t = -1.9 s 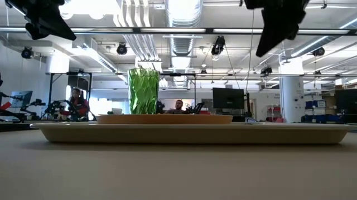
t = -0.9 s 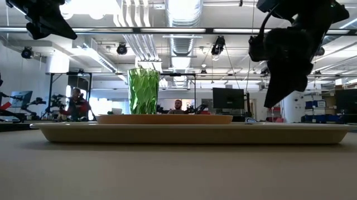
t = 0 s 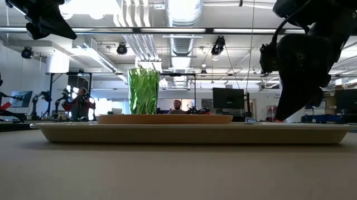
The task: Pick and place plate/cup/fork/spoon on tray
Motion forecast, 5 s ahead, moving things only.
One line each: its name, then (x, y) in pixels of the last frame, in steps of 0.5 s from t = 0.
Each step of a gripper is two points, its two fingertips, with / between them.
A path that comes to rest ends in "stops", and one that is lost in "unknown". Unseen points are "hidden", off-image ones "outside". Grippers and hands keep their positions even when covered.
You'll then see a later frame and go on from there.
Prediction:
robot's left gripper: (77, 40)/(77, 40) (77, 40)/(77, 40) (77, 40)/(77, 40) (77, 40)/(77, 40) (77, 41)/(77, 41) (78, 35)/(78, 35) (64, 11)/(64, 11) (87, 20)/(87, 20) (89, 23)/(89, 23) stops
robot's right gripper: (279, 115)/(279, 115) (282, 118)/(282, 118) (280, 138)/(280, 138) (282, 130)/(282, 130) (240, 85)/(240, 85) (223, 30)/(223, 30) (237, 8)/(237, 8) (238, 1)/(238, 1) (240, 16)/(240, 16) (252, 17)/(252, 17) (258, 41)/(258, 42)

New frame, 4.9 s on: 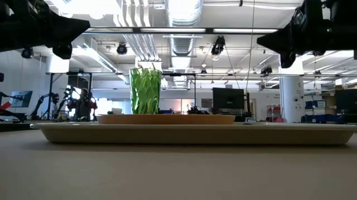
robot's left gripper: (90, 26)/(90, 26) (90, 26)/(90, 26) (90, 26)/(90, 26) (90, 26)/(90, 26) (90, 26)/(90, 26) (90, 26)/(90, 26) (90, 26)/(90, 26) (90, 26)/(90, 26) (90, 27)/(90, 27) (94, 43)/(94, 43) (88, 54)/(88, 54)
robot's right gripper: (257, 38)/(257, 38) (261, 50)/(261, 50) (264, 56)/(264, 56) (267, 74)/(267, 74) (274, 70)/(274, 70) (268, 68)/(268, 68) (270, 37)/(270, 37) (280, 40)/(280, 40) (285, 47)/(285, 47) (284, 50)/(284, 50) (285, 52)/(285, 52)

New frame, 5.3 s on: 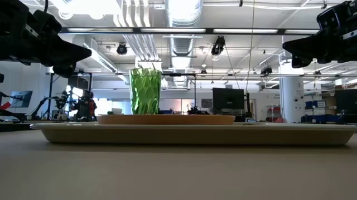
robot's left gripper: (90, 57)/(90, 57) (91, 62)/(91, 62) (92, 62)/(92, 62) (91, 57)/(91, 57) (91, 56)/(91, 56) (92, 56)/(92, 56) (91, 56)/(91, 56) (92, 65)/(92, 65) (92, 74)/(92, 74) (92, 74)/(92, 74) (86, 48)/(86, 48)
robot's right gripper: (285, 52)/(285, 52) (285, 53)/(285, 53) (283, 67)/(283, 67) stops

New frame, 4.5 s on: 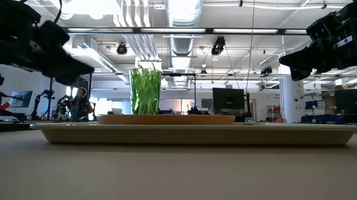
robot's left gripper: (92, 74)/(92, 74) (86, 48)/(86, 48) (87, 53)/(87, 53) (88, 46)/(88, 46) stops

